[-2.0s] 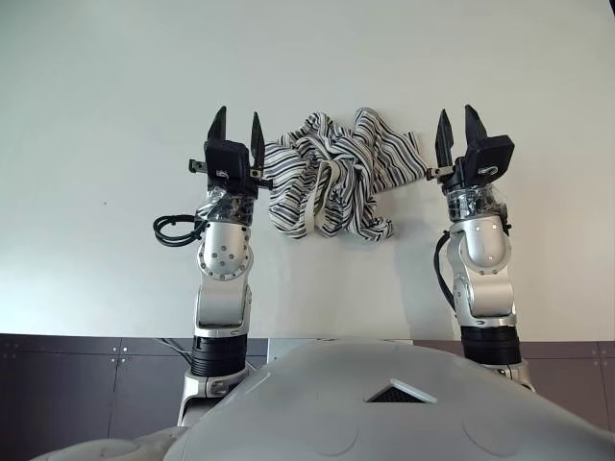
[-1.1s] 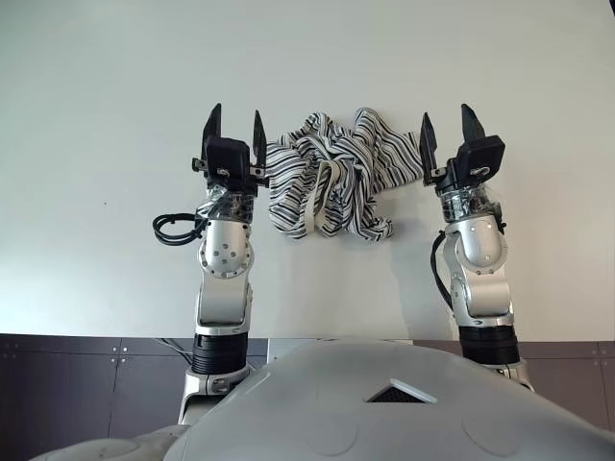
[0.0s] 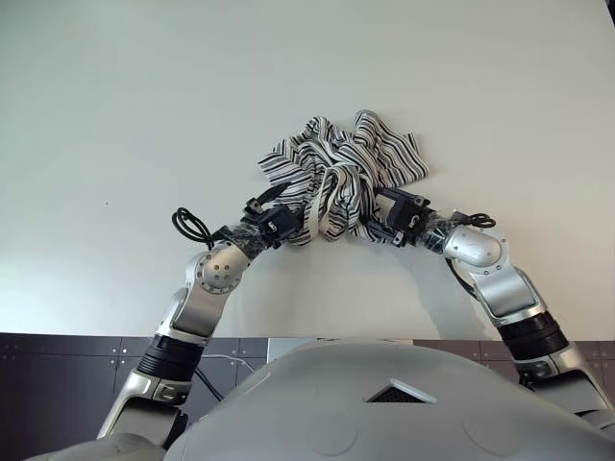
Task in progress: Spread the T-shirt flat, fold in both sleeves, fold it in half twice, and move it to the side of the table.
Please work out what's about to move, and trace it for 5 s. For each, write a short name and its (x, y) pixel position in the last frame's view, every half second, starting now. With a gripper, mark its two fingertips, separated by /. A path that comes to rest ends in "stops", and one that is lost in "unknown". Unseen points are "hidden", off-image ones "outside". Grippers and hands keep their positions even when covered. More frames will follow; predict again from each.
striped T-shirt: (340, 173) (361, 177) (359, 177) (358, 177) (358, 177) (362, 174) (350, 176) (340, 179) (338, 180) (338, 179) (342, 175)
left gripper: (291, 181)/(307, 206) (282, 193)/(292, 218) (260, 220)/(264, 246) (265, 236)/(263, 255) (280, 226)/(276, 238) (283, 208)/(279, 216) (262, 218)/(258, 225) (252, 231)/(247, 238) (257, 232)/(252, 240) stops
right gripper: (362, 222)/(374, 189) (443, 163)/(457, 130) (437, 202)/(453, 169) (431, 206)/(447, 173) (424, 202)/(439, 168) (427, 222)/(442, 191) (438, 213)/(454, 183) (426, 211)/(442, 181) (398, 229)/(411, 199) (392, 221)/(405, 187) (419, 182)/(435, 137)

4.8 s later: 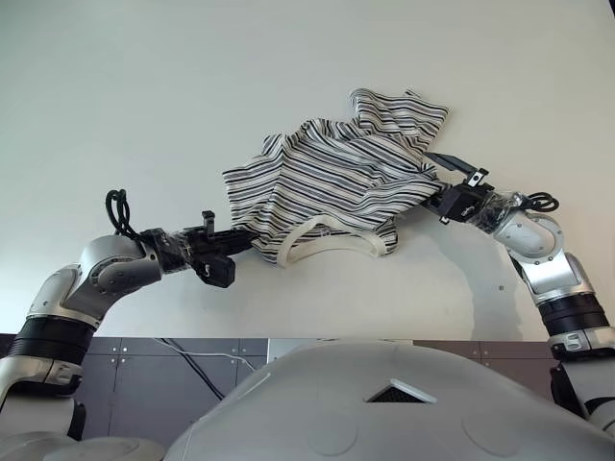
striped T-shirt: (338, 178) (348, 171) (354, 176) (356, 181) (354, 165) (346, 159) (342, 161) (347, 169) (354, 179) (359, 183) (361, 185)
left gripper: (259, 233)/(255, 241) (263, 231)/(258, 239) (266, 229)/(260, 238) (272, 227)/(267, 236) (276, 223)/(271, 231) (268, 224)/(263, 232) (266, 227)/(261, 235) (267, 229)/(262, 237) (267, 230)/(263, 239) (269, 234)/(265, 242) (272, 235)/(268, 244)
right gripper: (409, 192)/(424, 153) (433, 167)/(452, 113) (456, 201)/(470, 156) (433, 202)/(440, 172) (418, 105)/(435, 70) (426, 156)/(441, 120) (420, 217)/(428, 186) (431, 207)/(439, 176) (451, 206)/(461, 173) (450, 249)/(455, 215) (442, 278)/(444, 245)

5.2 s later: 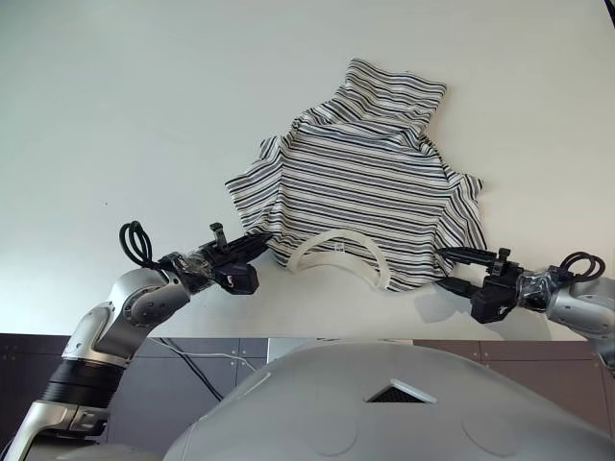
striped T-shirt: (361, 185) (361, 185) (378, 143) (362, 47) (350, 12) (379, 80) (368, 181) (368, 197) (367, 199) (365, 201) (359, 206)
left gripper: (274, 234)/(269, 243) (273, 232)/(268, 240) (262, 108)/(262, 119) outside outside (257, 56)/(253, 66) (282, 256)/(278, 262) (294, 279)/(287, 298) (278, 256)/(276, 272) (259, 242)/(260, 255) (230, 242)/(232, 257)
right gripper: (434, 280)/(435, 251) (427, 276)/(424, 268) (479, 147)/(477, 133) outside outside (507, 43)/(503, 30) (467, 255)/(463, 247) (476, 289)/(475, 274) (471, 254)/(472, 238) (468, 229)/(471, 213) (472, 227)/(474, 212)

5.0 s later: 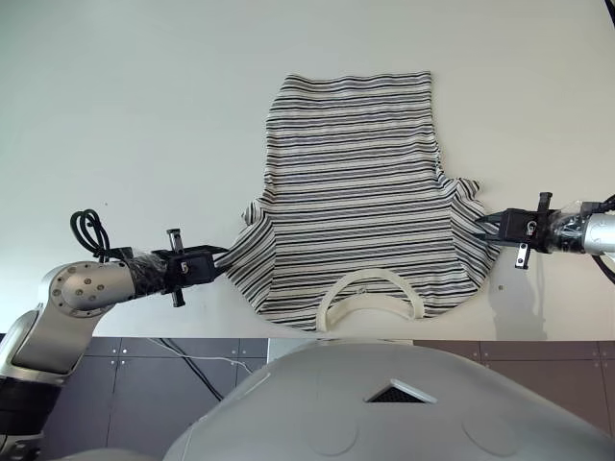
striped T-shirt: (359, 206) (360, 206) (360, 206) (360, 206) (360, 206) (360, 206) (360, 206) (364, 207) (378, 212) (382, 217) (389, 219)
left gripper: (231, 250)/(232, 265) (225, 127)/(237, 146) (246, 102)/(256, 126) (262, 99)/(268, 127) (265, 93)/(272, 123) (267, 70)/(281, 99) (338, 167)/(343, 192) (326, 153)/(336, 183) (261, 33)/(282, 65) (323, 102)/(329, 130) (340, 147)/(345, 173)
right gripper: (473, 235)/(475, 220) (455, 114)/(462, 94) (383, 171)/(390, 143) (373, 193)/(381, 146) (366, 206)/(372, 148) (369, 208)/(378, 150) (369, 122)/(392, 42) (342, 152)/(359, 103) (370, 165)/(380, 142) (381, 164)/(387, 150) (395, 130)/(400, 114)

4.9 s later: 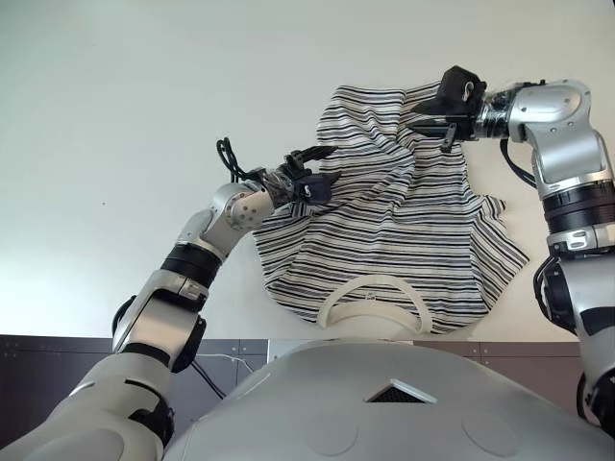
striped T-shirt: (389, 218) (388, 222) (387, 223) (388, 223) (388, 222) (388, 222) (387, 221) (386, 220) (382, 218) (357, 203) (353, 198)
left gripper: (338, 147)/(342, 172) (349, 149)/(356, 178) (303, 149)/(310, 184) (319, 137)/(323, 175) (321, 114)/(329, 155) (311, 66)/(327, 110) (312, 63)/(329, 106) (321, 131)/(328, 167) (304, 118)/(312, 153) (275, 89)/(285, 125) (218, 42)/(248, 83)
right gripper: (406, 126)/(410, 109) (354, 149)/(359, 133) (346, 154)/(350, 139) (347, 155)/(350, 140) (344, 158)/(346, 144) (341, 158)/(342, 145) (344, 151)/(346, 137) (353, 135)/(357, 120) (391, 86)/(403, 64) (415, 110)/(424, 90) (429, 159)/(437, 139)

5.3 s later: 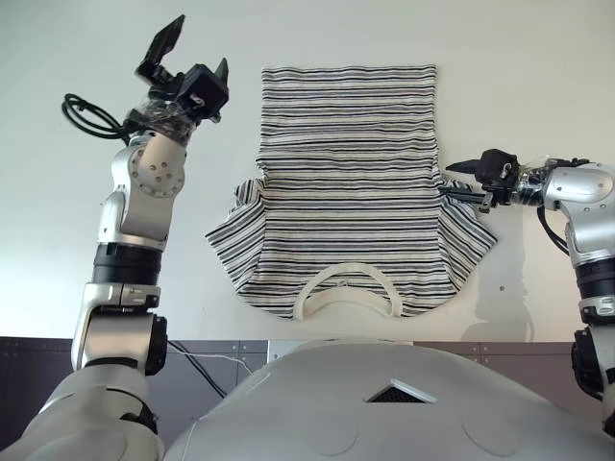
striped T-shirt: (350, 196) (367, 198) (367, 198) (367, 198) (364, 197) (346, 197) (353, 197) (353, 197) (363, 191) (371, 188) (372, 187)
left gripper: (184, 14)/(225, 58) (178, 193)/(217, 209) (225, 246)/(253, 248) (236, 235)/(243, 235) (222, 229)/(226, 231) (212, 207)/(216, 211) (282, 237)/(285, 241) (283, 206)/(288, 222) (281, 209)/(287, 223) (277, 216)/(284, 229) (270, 229)/(279, 241)
right gripper: (437, 188)/(445, 168) (466, 164)/(482, 144) (494, 116)/(516, 99) (488, 113)/(510, 95) (493, 113)/(515, 96) (496, 112)/(519, 95) (482, 114)/(504, 97) (461, 146)/(480, 129) (447, 142)/(461, 123) (450, 161)/(464, 145) (480, 213)/(500, 207)

